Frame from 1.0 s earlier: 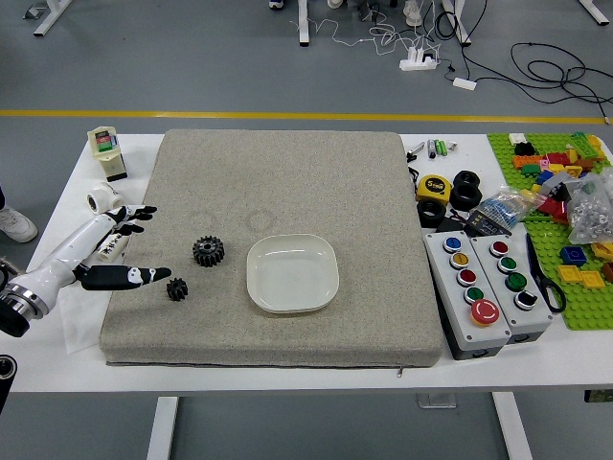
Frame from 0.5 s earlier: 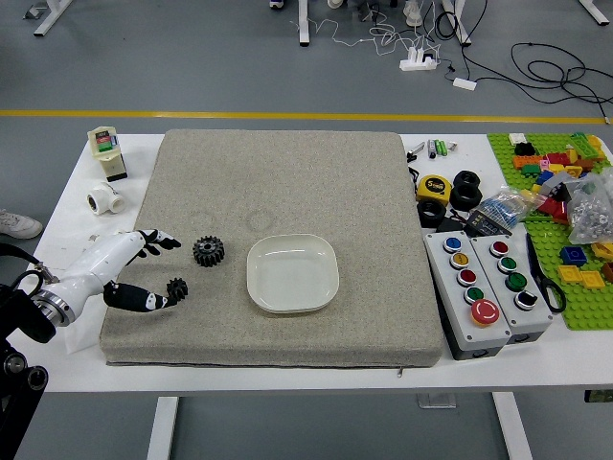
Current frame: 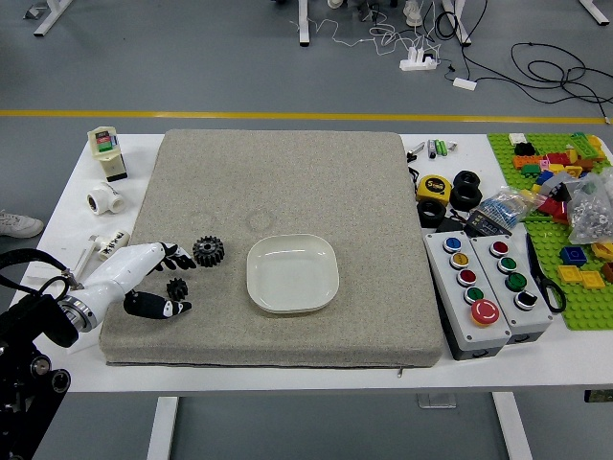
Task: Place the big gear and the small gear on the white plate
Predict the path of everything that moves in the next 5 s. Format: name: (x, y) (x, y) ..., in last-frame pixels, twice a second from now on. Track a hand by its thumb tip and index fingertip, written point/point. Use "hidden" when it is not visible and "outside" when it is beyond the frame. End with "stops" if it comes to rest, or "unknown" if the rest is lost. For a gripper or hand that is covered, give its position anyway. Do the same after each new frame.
small black gear: (177, 289) (177, 289) (199, 280) (253, 259) (276, 261) (274, 286) (273, 294) stops
white and black robot hand: (190, 306)/(193, 265) (181, 302)/(189, 280) (201, 292)/(210, 275) (255, 273)/(264, 255) (280, 275)/(291, 256) (291, 301)/(307, 254) (265, 278)/(280, 223) (226, 253)/(241, 215) (219, 261)/(239, 224) (214, 267)/(234, 226) (211, 266)/(224, 237)

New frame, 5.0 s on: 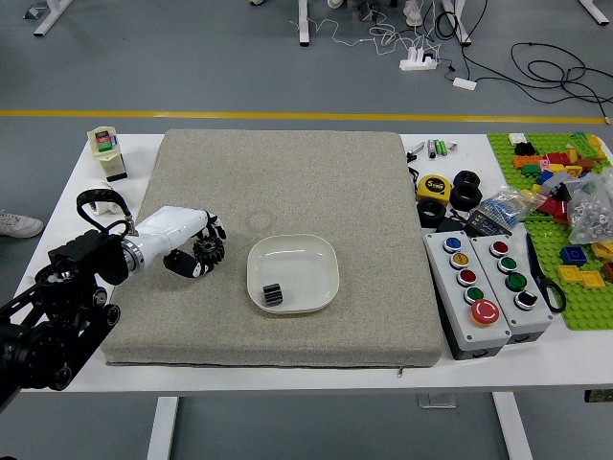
big black gear: (208, 251) (210, 248) (236, 229) (281, 241) (306, 256) (310, 263) stops
white and black robot hand: (211, 266)/(224, 237) (213, 264)/(225, 239) (239, 247)/(252, 218) (282, 260)/(298, 232) (304, 280)/(322, 237) (305, 264)/(317, 207) (270, 221)/(265, 174) (218, 188)/(209, 168) (170, 165)/(176, 164) (144, 153)/(158, 156) (134, 153)/(149, 156)

